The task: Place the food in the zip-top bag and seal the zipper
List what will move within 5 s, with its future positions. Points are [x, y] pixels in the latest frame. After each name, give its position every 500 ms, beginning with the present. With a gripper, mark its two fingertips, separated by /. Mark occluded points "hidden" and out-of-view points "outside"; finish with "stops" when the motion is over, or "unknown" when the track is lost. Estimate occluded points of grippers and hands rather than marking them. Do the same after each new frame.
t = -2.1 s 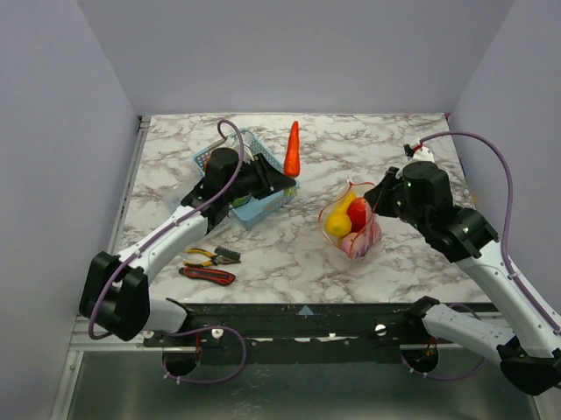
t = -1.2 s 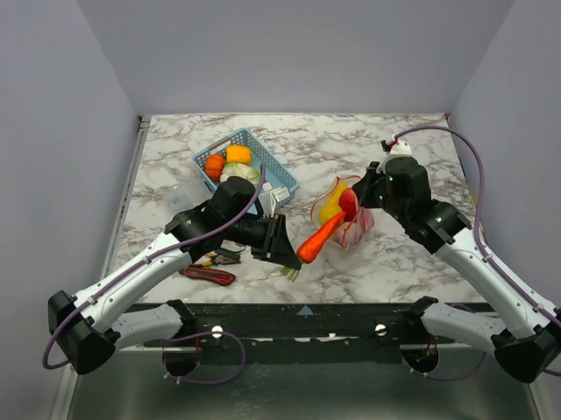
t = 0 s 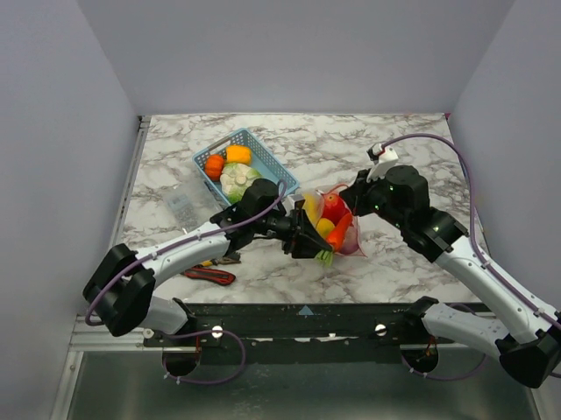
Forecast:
orange toy carrot: [337, 236] [340, 236] [340, 236] [340, 235] [342, 233] [344, 232] [345, 232] [344, 233] [343, 234] [346, 233] [352, 233]
clear zip-top bag with red zipper: [334, 221] [334, 221] [334, 221] [334, 221] [336, 223] [337, 226] [337, 227] [337, 228] [339, 228] [344, 229] [351, 229]
robot's left gripper: [329, 256]/[332, 250] [334, 249]/[342, 234] [334, 243]/[343, 243] [321, 253]/[334, 262] [328, 255]/[330, 257] [341, 241]/[343, 242] [330, 246]/[342, 253] [325, 244]/[338, 252] [326, 252]/[329, 254] [329, 249]/[332, 251] [337, 235]/[341, 237]
robot's right gripper: [340, 192]/[340, 192] [340, 193]/[340, 193] [340, 192]/[340, 192] [340, 193]/[340, 193] [339, 194]/[339, 194] [337, 197]/[337, 197] [337, 197]/[337, 197] [337, 197]/[337, 197] [333, 200]/[333, 200] [332, 192]/[332, 192] [329, 196]/[329, 196]

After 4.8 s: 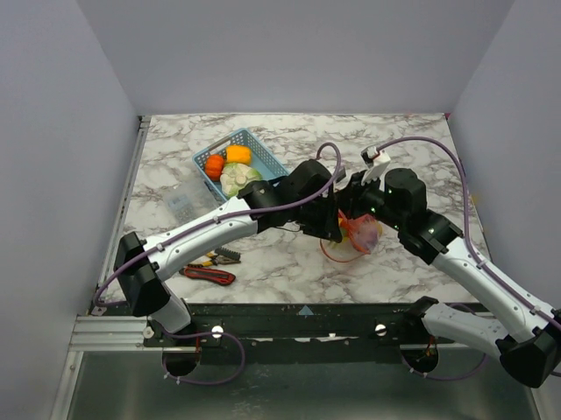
robot's left gripper: [337, 238]/[341, 239] [334, 248]/[337, 249] [324, 250]/[327, 250] [344, 236]/[347, 233] [347, 237]/[352, 229] [329, 238]/[341, 227] [263, 189]/[282, 186] [215, 153]/[238, 146] [214, 140]/[235, 138] [203, 157]/[221, 155] [206, 164]/[222, 162]
robot's right gripper: [330, 195]/[330, 195] [330, 197]/[330, 197] [343, 193]/[343, 193] [345, 195]/[345, 195] [345, 196]/[345, 196] [345, 196]/[345, 196] [345, 196]/[345, 196] [344, 197]/[344, 197] stops

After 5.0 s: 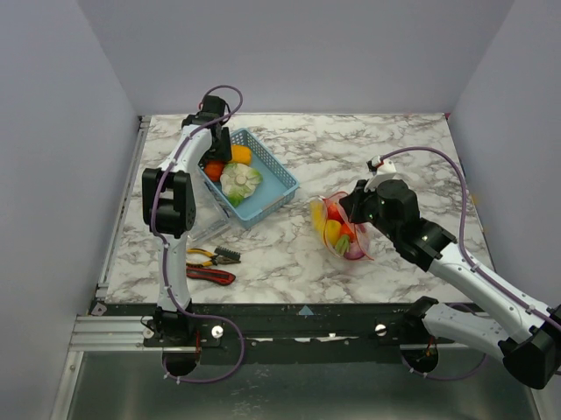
orange toy carrot: [345, 234] [346, 234] [347, 232] [343, 230] [342, 230] [340, 232] [338, 233] [337, 235] [339, 231] [329, 237] [325, 237]
clear zip-top bag with red zipper: [340, 226] [340, 225] [339, 224] [337, 223] [336, 222] [335, 223] [334, 224] [334, 224] [337, 219] [323, 234] [314, 242]
small orange toy pumpkin: [214, 169] [214, 164] [226, 156] [289, 205] [324, 228] [328, 226] [332, 223] [334, 221] [338, 211] [318, 219] [311, 221]
robot's left gripper: [206, 164]/[222, 162] [205, 161]/[220, 160] [216, 147]/[232, 144] [286, 205]/[294, 210] [325, 225]/[334, 231] [329, 207]/[343, 211] [309, 209]/[321, 213] [306, 226]/[317, 228] [321, 229]/[321, 229] [317, 234]/[317, 234] [317, 221]/[317, 221]
robot's right gripper: [341, 199]/[341, 199] [341, 199]/[341, 199] [341, 194]/[341, 194] [339, 192]/[339, 192] [338, 195]/[338, 195] [338, 193]/[338, 193] [338, 194]/[338, 194] [338, 195]/[338, 195] [345, 192]/[345, 192] [322, 208]/[322, 208] [309, 217]/[311, 216]

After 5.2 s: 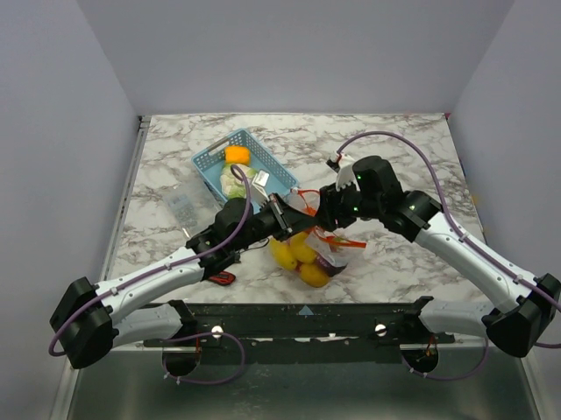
clear zip-top bag with red zipper: [312, 243] [313, 243] [312, 237] [315, 221] [313, 230] [310, 232] [309, 231] [310, 230] [312, 230] [310, 232] [308, 234]
small orange toy pumpkin: [311, 220] [314, 220] [310, 219] [306, 207] [299, 215] [294, 219] stops
robot's left gripper: [318, 219]/[318, 219] [317, 221]/[317, 221] [308, 222]/[308, 222] [301, 234]/[301, 234] [286, 212]/[292, 214] [257, 213]/[270, 227] [258, 205]/[268, 223] [274, 204]/[279, 222] [279, 208]/[280, 212] stops
robot's right gripper: [311, 223]/[322, 216] [317, 223]/[334, 213] [326, 213]/[326, 213] [318, 213]/[318, 213] [317, 217]/[317, 217] [314, 222]/[314, 222] [313, 220]/[313, 220] [313, 217]/[313, 217] [312, 217]/[312, 217] [300, 204]/[312, 195] [271, 203]/[277, 190]

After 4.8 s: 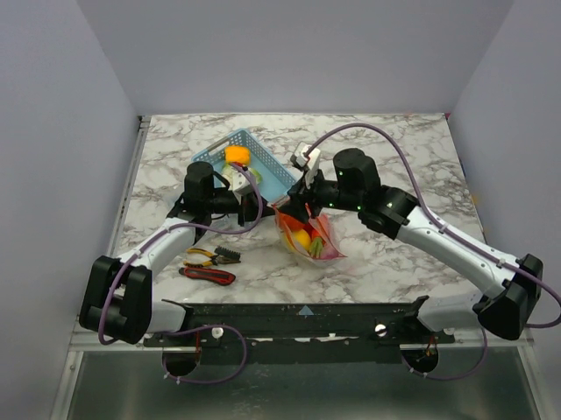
orange toy carrot: [316, 241] [316, 241] [316, 241] [316, 241] [320, 240] [323, 238] [324, 237] [322, 234] stops
small orange toy pumpkin: [292, 220] [293, 220] [294, 220] [291, 220] [288, 219] [288, 221] [287, 224] [285, 221] [282, 219] stops
robot's left gripper: [278, 210]/[278, 210] [278, 211]/[278, 211] [278, 211]/[278, 212] [277, 210]/[277, 210] [276, 207]/[276, 207] [280, 208]/[281, 222] [282, 213]/[282, 215] [279, 206]/[279, 206] [268, 197]/[268, 197] [265, 198]/[265, 198] [267, 203]/[267, 203]
robot's right gripper: [279, 208]/[287, 193] [265, 209]/[269, 200] [264, 208]/[267, 203] [269, 204]/[269, 203] [282, 205]/[282, 205] [284, 210]/[285, 209] [284, 213]/[284, 212] [292, 211]/[293, 210] [322, 219]/[322, 218] [346, 228]/[347, 227] [329, 231]/[344, 216]

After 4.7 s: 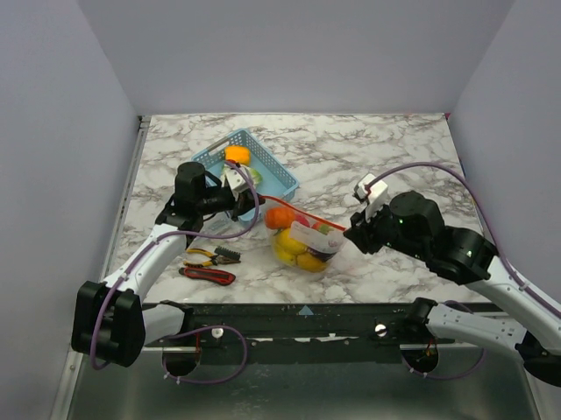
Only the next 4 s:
orange toy carrot: [319, 231] [318, 236] [322, 239] [352, 234] [391, 230] [367, 230] [346, 228] [348, 225] [349, 224]
clear zip-top bag with red zipper: [306, 236] [306, 239] [310, 238] [344, 222] [387, 227] [367, 230] [352, 227] stops
small orange toy pumpkin: [280, 218] [280, 221] [288, 219] [337, 192] hidden hidden hidden hidden [339, 202]
robot's left gripper: [265, 199]/[266, 199] [269, 205]/[269, 206] [270, 205]/[271, 209] [252, 170]/[270, 199] [213, 154]/[245, 166] [204, 154]/[237, 161] [184, 185]/[217, 192] [148, 185]/[187, 192] [120, 186]/[162, 191]
robot's right gripper: [343, 232]/[351, 224] [308, 225]/[322, 211] [297, 217]/[297, 217] [359, 195]/[359, 195] [406, 189]/[406, 189] [335, 208]/[348, 209] [318, 195]/[342, 193] [412, 162]/[444, 165] [448, 157]/[480, 166]

